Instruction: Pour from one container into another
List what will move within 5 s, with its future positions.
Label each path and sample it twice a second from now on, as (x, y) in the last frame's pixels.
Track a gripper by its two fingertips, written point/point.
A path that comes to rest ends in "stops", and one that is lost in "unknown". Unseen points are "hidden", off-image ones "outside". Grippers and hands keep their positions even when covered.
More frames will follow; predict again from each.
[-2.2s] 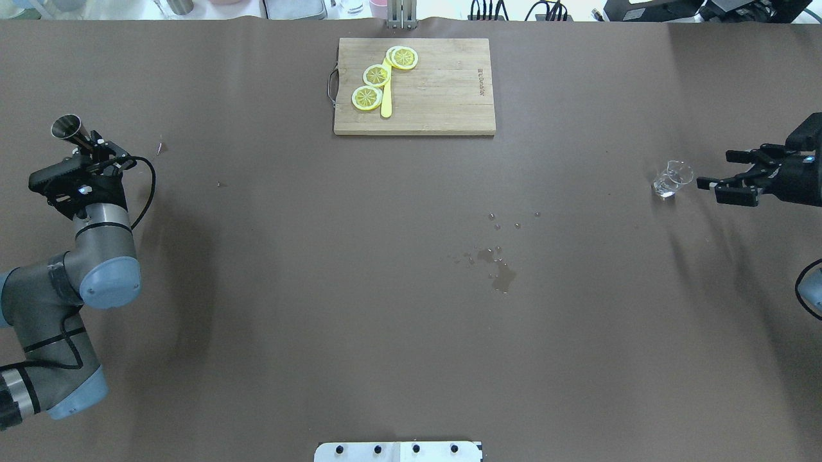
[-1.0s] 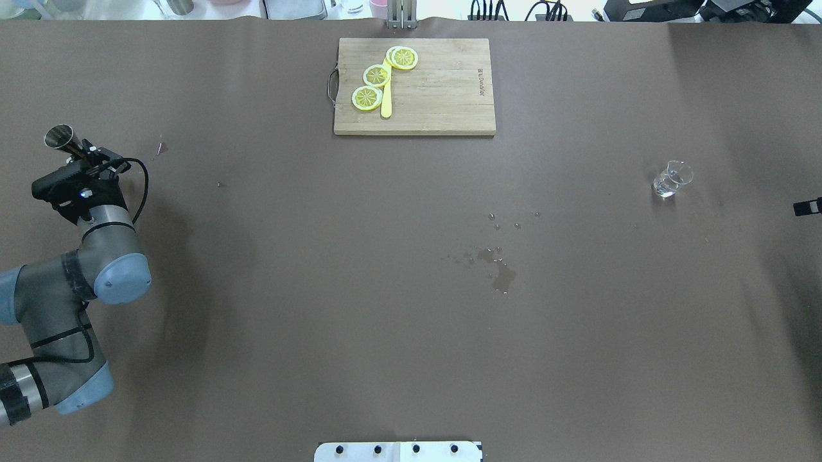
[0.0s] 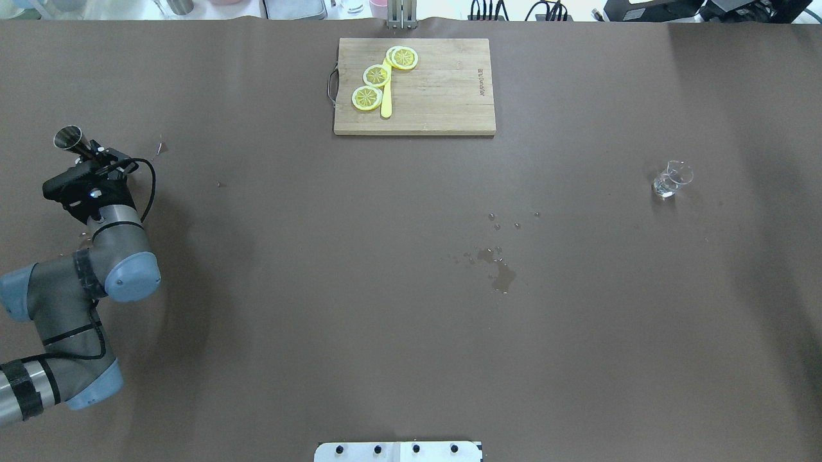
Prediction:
robot's left gripper: (84, 149)/(95, 144) (83, 150)/(99, 143) (73, 158)/(111, 140) (69, 158)/(114, 137) (53, 154)/(100, 132) (32, 145)/(85, 125) (22, 134)/(84, 118) (49, 133)/(116, 125) (111, 146)/(175, 151) (151, 164)/(208, 181) (94, 125)/(142, 155)

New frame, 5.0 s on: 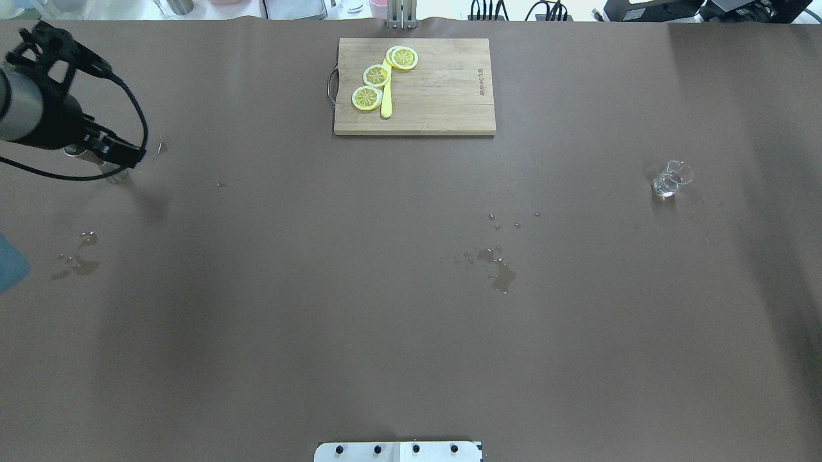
robot's left gripper: (102, 128)/(150, 158) outside/(29, 133) outside outside outside outside outside outside outside outside outside

